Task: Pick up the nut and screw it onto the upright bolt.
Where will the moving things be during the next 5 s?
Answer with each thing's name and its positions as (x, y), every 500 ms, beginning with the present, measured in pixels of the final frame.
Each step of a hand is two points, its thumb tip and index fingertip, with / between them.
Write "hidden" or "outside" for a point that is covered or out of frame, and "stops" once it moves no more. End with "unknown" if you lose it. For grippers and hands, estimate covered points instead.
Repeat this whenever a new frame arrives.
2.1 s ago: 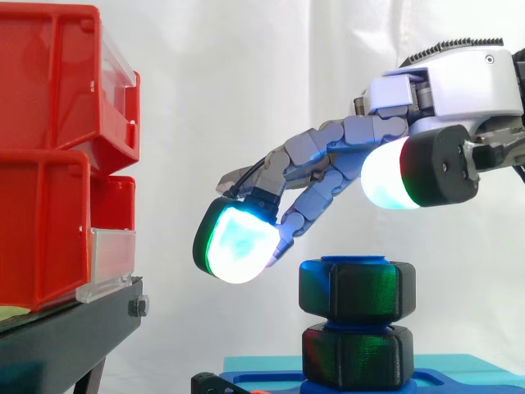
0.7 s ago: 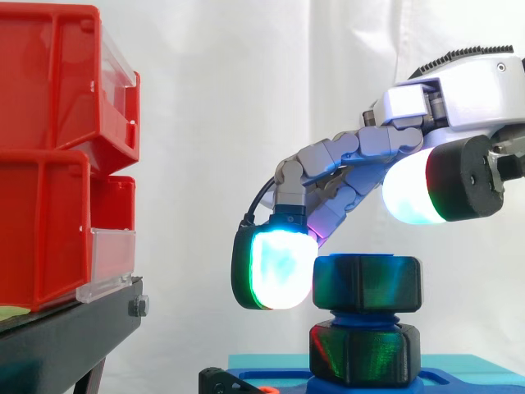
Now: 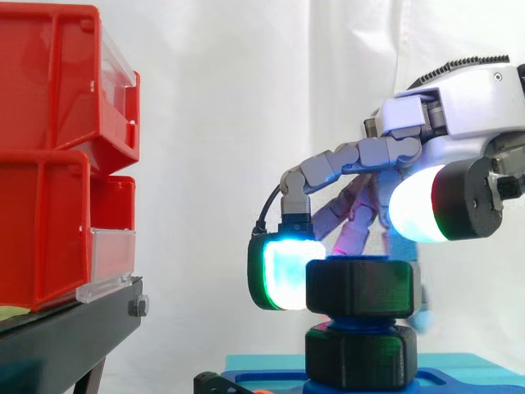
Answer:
black hex nut: (363, 288) (359, 295) (359, 295) (363, 294) (368, 292) (366, 293) (360, 297) (358, 298) (358, 298) (358, 297) (362, 296)
five-fingered robot hand: (394, 209)/(292, 305) (396, 207)/(371, 300) (384, 170)/(298, 265) (384, 168)/(284, 273) (386, 175)/(284, 293) (389, 184)/(294, 300) (393, 192)/(341, 298) (394, 190)/(349, 296) (392, 182)/(316, 295) (389, 174)/(284, 293) (391, 176)/(288, 294)

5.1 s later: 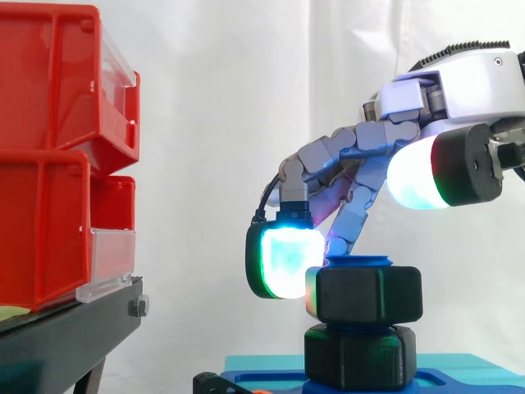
five-fingered robot hand: (392, 176)/(291, 294) (398, 199)/(338, 299) (403, 209)/(378, 300) (387, 167)/(308, 275) (378, 144)/(266, 257) (379, 154)/(267, 267) (384, 179)/(282, 289) (386, 192)/(310, 299) (387, 204)/(357, 296) (379, 166)/(280, 264) (372, 165)/(252, 263)

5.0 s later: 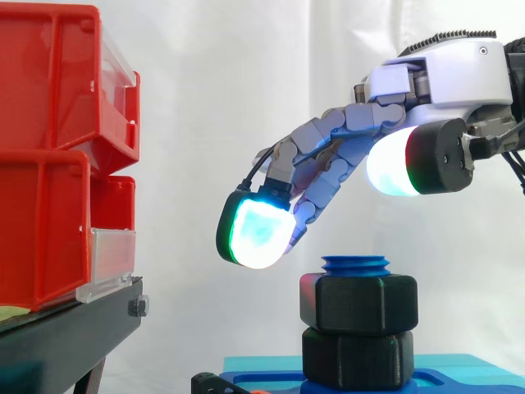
five-fingered robot hand: (372, 165)/(252, 263) (381, 162)/(255, 279) (390, 164)/(272, 292) (390, 172)/(293, 295) (390, 179)/(320, 296) (387, 177)/(347, 283) (375, 143)/(283, 250) (372, 131)/(248, 242) (384, 150)/(255, 271) (393, 167)/(270, 294) (399, 190)/(309, 302)

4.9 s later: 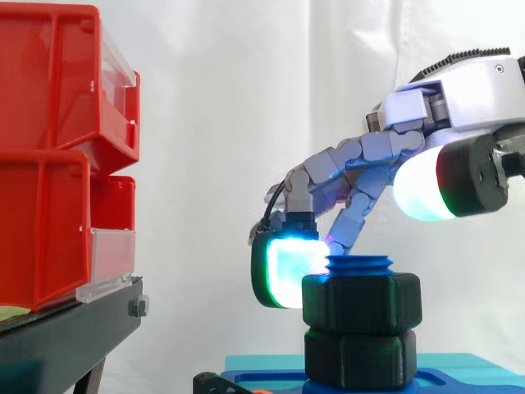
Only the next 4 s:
five-fingered robot hand: (398, 187)/(295, 303) (403, 200)/(363, 300) (396, 189)/(355, 293) (417, 159)/(322, 264) (495, 121)/(395, 217) (523, 123)/(429, 221) (517, 93)/(419, 216) (507, 58)/(390, 196) (509, 54)/(386, 192)

